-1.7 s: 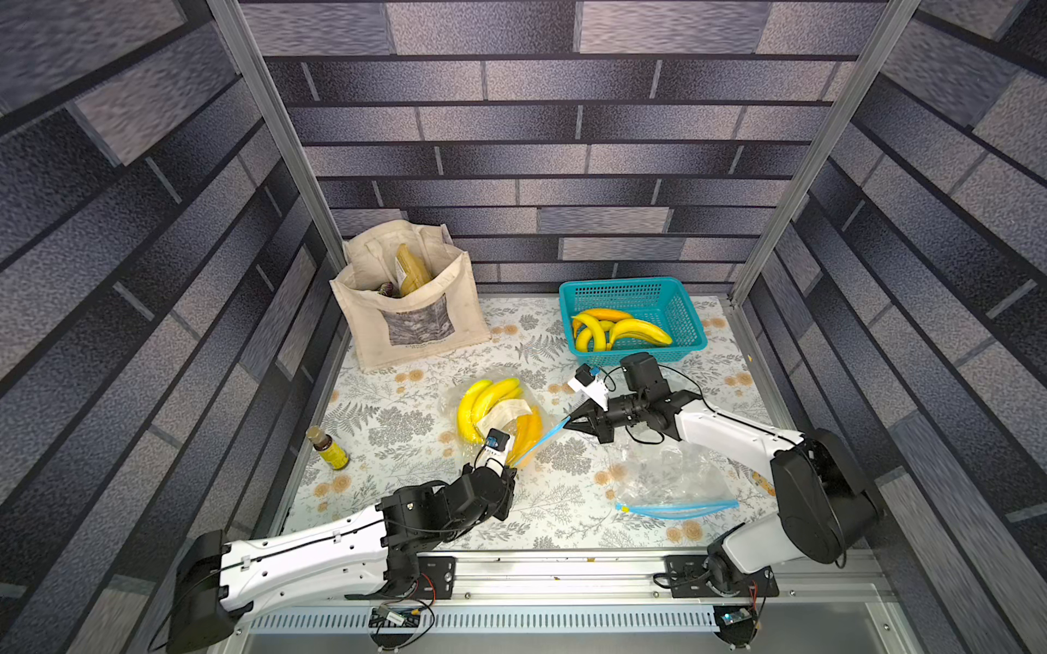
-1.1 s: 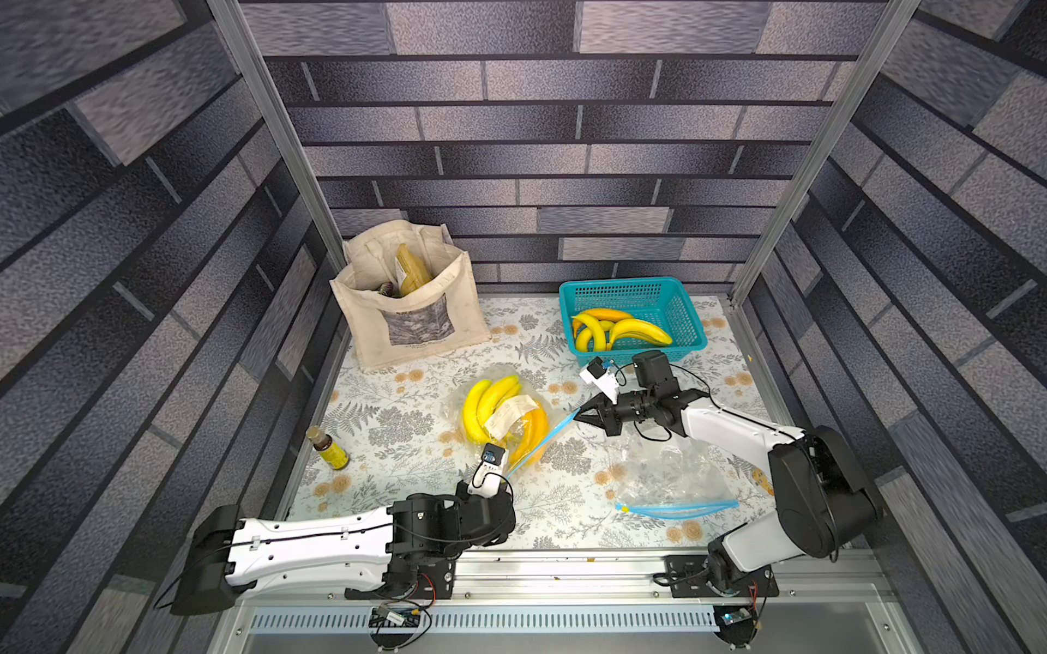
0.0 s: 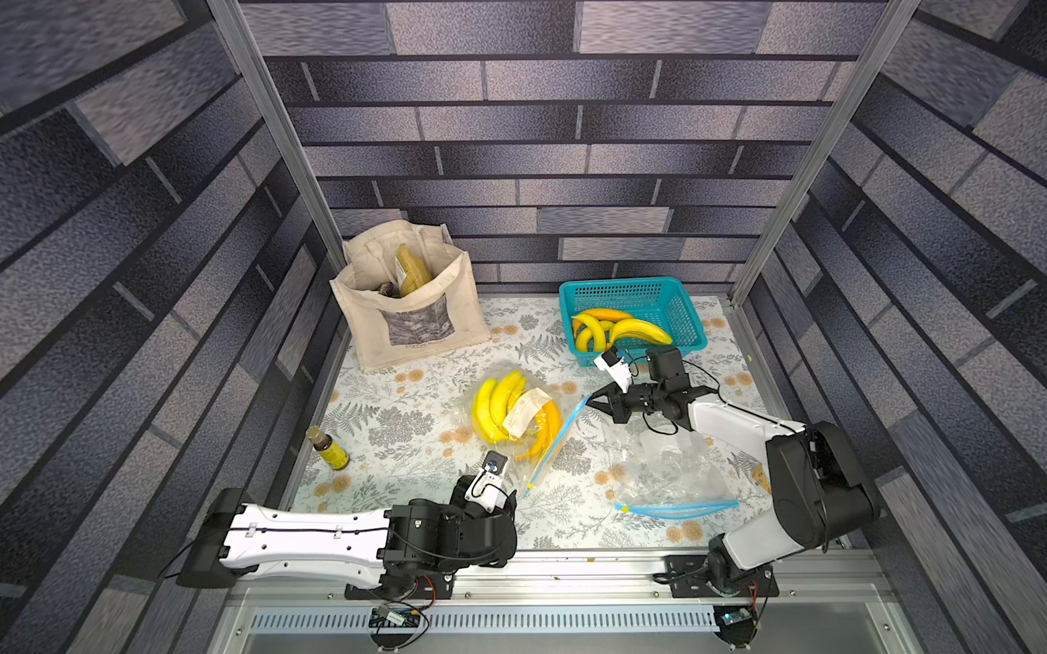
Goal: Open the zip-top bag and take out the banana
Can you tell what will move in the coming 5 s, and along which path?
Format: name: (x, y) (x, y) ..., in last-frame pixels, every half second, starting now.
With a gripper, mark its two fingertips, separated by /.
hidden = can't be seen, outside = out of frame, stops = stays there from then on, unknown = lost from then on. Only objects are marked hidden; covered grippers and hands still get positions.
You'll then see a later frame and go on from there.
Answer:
robot's left gripper: (486, 479)/(514, 494) (505, 434)/(534, 448) (524, 446)/(549, 460) (524, 441)/(547, 453) (533, 444)/(546, 451) (542, 446)/(542, 446) (535, 424)/(535, 424) (534, 422)/(534, 422) (536, 421)/(537, 422) (526, 419)/(526, 419) (504, 416)/(504, 416)
robot's right gripper: (584, 402)/(584, 401) (576, 407)/(577, 406) (576, 406)/(576, 406) (576, 406)/(576, 406) (576, 406)/(576, 405) (576, 403)/(576, 403) (578, 402)/(589, 393) (565, 401)/(576, 396) (558, 393)/(563, 390) (560, 398)/(560, 398) (565, 408)/(565, 408)

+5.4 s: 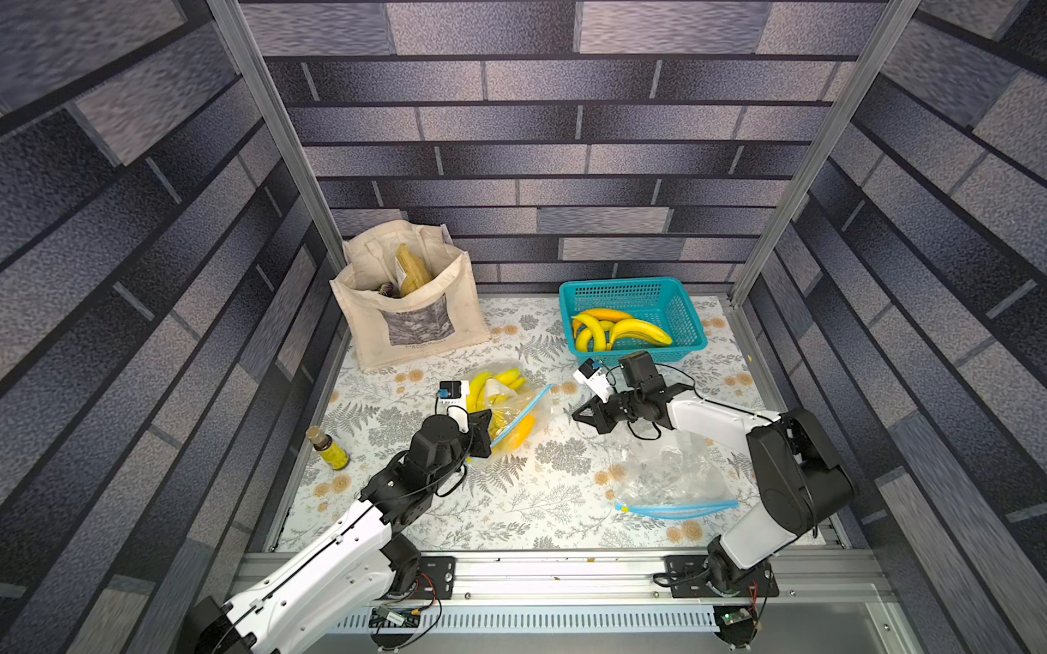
robot's right gripper: (573, 417)/(573, 416) (563, 417)/(573, 412) (541, 435)/(553, 432) (519, 447)/(539, 428) (507, 439)/(527, 417) (502, 436)/(521, 413) (498, 433)/(514, 413) (496, 427)/(503, 418) (495, 430)/(510, 411) (533, 405)/(553, 390) (535, 398)/(553, 388)

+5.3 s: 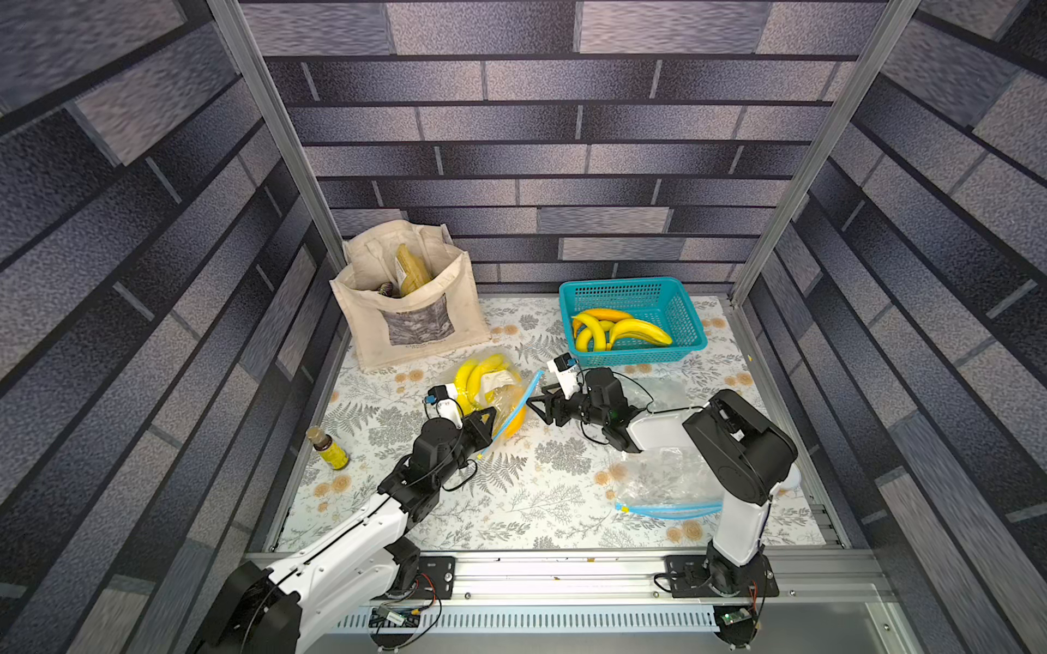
robot's left gripper: (493, 410)/(493, 410) (492, 408)/(492, 408) (475, 410)/(475, 410) (468, 418)/(469, 418) (470, 400)/(485, 395) (528, 375)/(540, 376) (526, 389)/(538, 391) (517, 392)/(531, 394) (515, 390)/(529, 392) (517, 391)/(529, 393) (526, 391)/(526, 391)

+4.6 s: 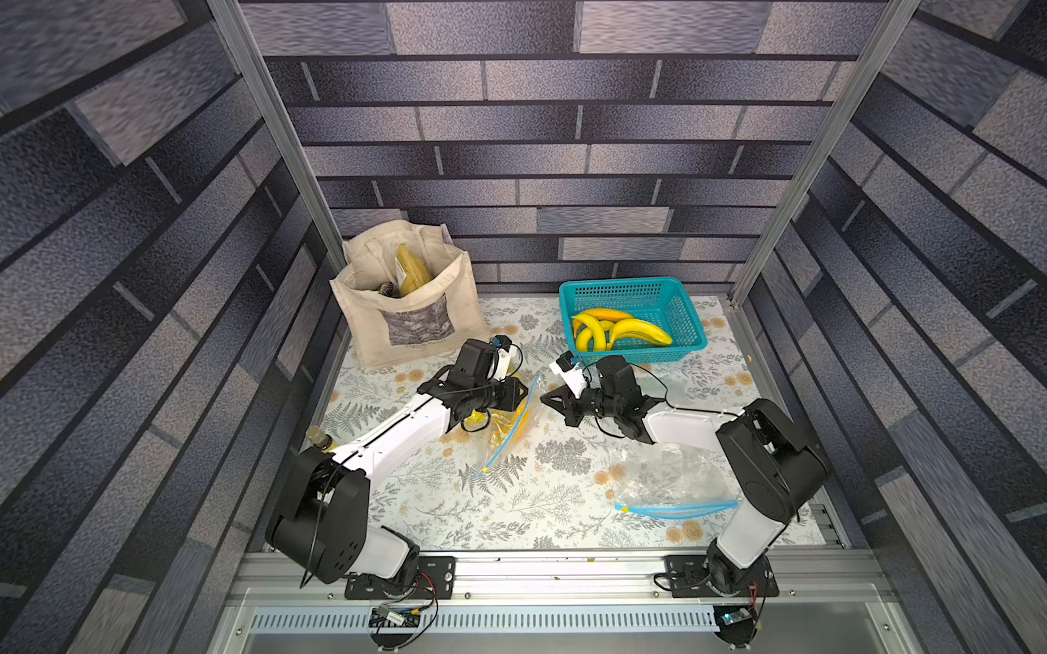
robot's left gripper: (519, 391)/(528, 392) (525, 390)/(525, 390) (511, 389)/(511, 389) (505, 388)/(505, 388) (499, 387)/(500, 387) (500, 377)/(500, 377) (513, 378)/(513, 378) (516, 377)/(516, 377) (519, 377)/(519, 377) (507, 379)/(525, 380) (532, 401)/(551, 411)
robot's right gripper: (541, 399)/(541, 399) (542, 400)/(542, 400) (542, 403)/(542, 403) (540, 402)/(540, 401) (543, 402)/(543, 401) (560, 404)/(570, 397) (543, 392)/(554, 391) (529, 393)/(540, 395) stops

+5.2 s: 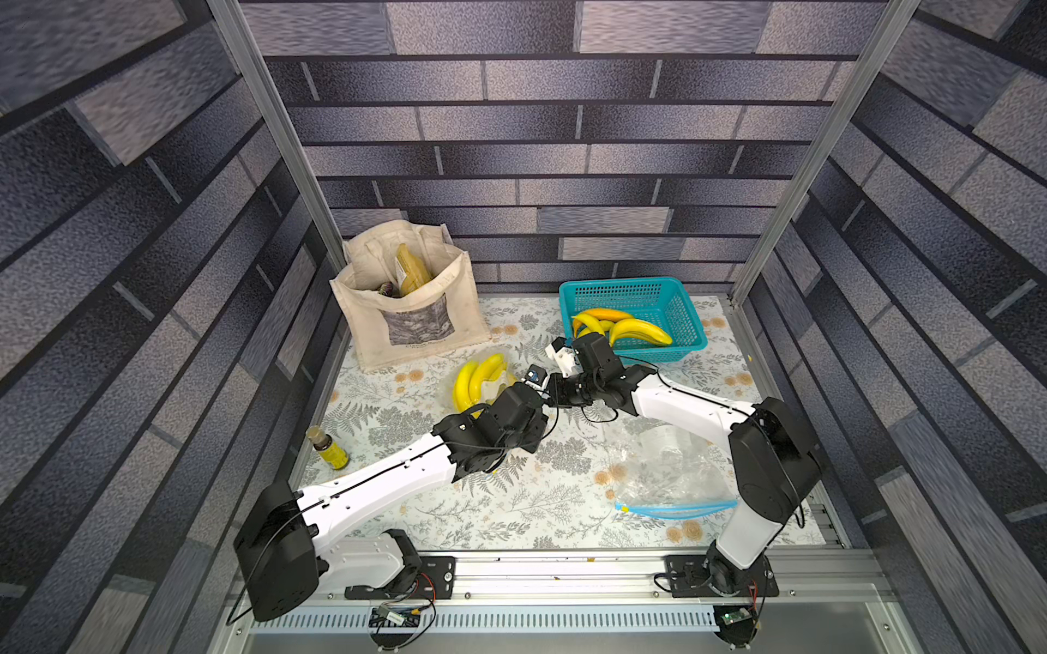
robot's left gripper: (526, 409)/(544, 418) (522, 408)/(538, 416) (520, 402)/(531, 407) (520, 404)/(530, 408) (510, 398)/(511, 398) (515, 406)/(516, 407) (533, 410)/(534, 410) (543, 408)/(544, 409) (542, 407)/(542, 407) (543, 403)/(543, 403) (547, 396)/(548, 396)
robot's right gripper: (534, 398)/(534, 398) (534, 396)/(534, 397) (537, 401)/(537, 401) (537, 402)/(538, 402) (548, 414)/(549, 414) (556, 422)/(556, 422) (570, 422)/(581, 419) (551, 429)/(566, 427) (527, 418)/(545, 420) stops

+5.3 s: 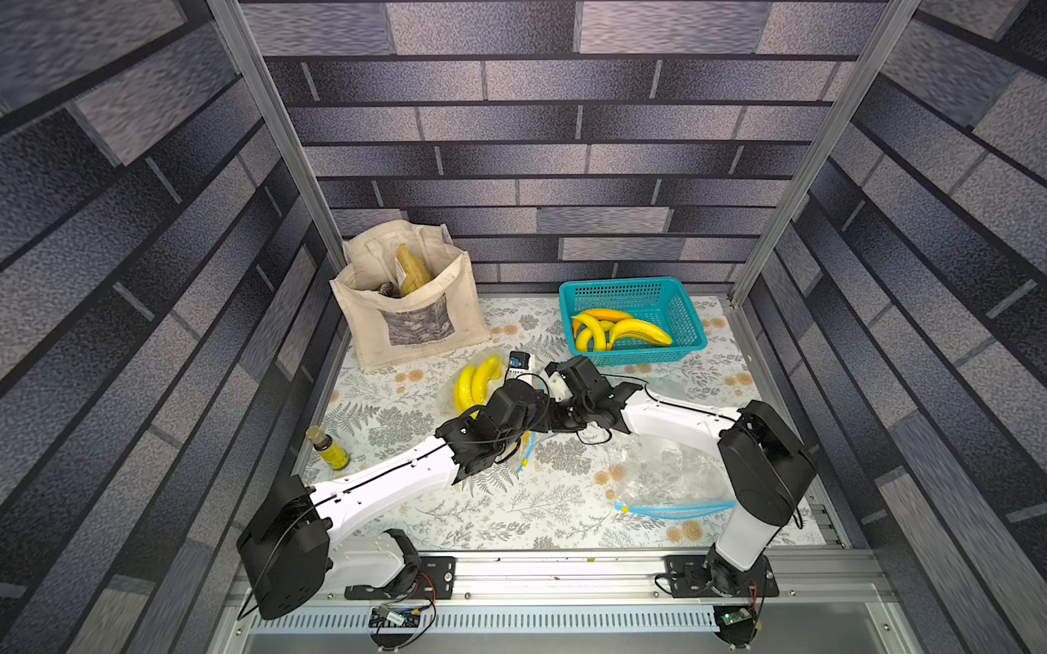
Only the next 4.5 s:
clear zip-top bag of bananas: (504, 405) (505, 405) (507, 407) (509, 410) (511, 410) (515, 409) (520, 410) (525, 410) stops
orange-yellow banana: (519, 428) (519, 428) (522, 430) (523, 432) (525, 432) (528, 434) (535, 438) (543, 438) (554, 438) (564, 438)
robot's left gripper: (544, 394)/(544, 394) (550, 403)/(551, 403) (549, 403)/(549, 404) (558, 413)/(559, 413) (543, 413)/(567, 419) (447, 419)/(478, 409) (479, 418)/(507, 411) (479, 420)/(508, 417) (499, 405)/(504, 405) (498, 399)/(503, 399)
robot's right gripper: (523, 424)/(541, 424) (512, 426)/(527, 427) (526, 430)/(536, 429) (525, 424)/(534, 427) (526, 425)/(535, 428) (533, 420)/(542, 422) (539, 426)/(547, 429) (544, 424)/(552, 429) (549, 429)/(558, 433) (560, 430)/(567, 435)

